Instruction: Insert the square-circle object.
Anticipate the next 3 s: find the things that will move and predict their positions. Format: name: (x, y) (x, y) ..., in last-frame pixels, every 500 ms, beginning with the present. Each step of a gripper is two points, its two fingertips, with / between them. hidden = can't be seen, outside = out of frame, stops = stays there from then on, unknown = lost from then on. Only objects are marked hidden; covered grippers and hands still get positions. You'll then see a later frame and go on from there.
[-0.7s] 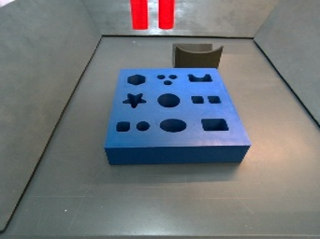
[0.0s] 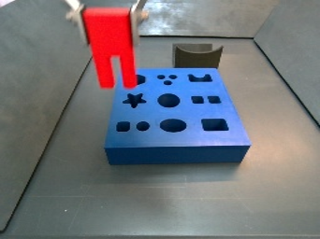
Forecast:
red two-pronged square-circle peg: (111, 44) (123, 75) (125, 86) (127, 97) (131, 106) (135, 114) (138, 123)
robot gripper: (87, 45)/(136, 45) (99, 76)/(146, 76) (102, 87)/(147, 87) (105, 99)/(149, 99) (110, 107)/(152, 107) (115, 115)/(155, 116) (121, 123)/(158, 124)

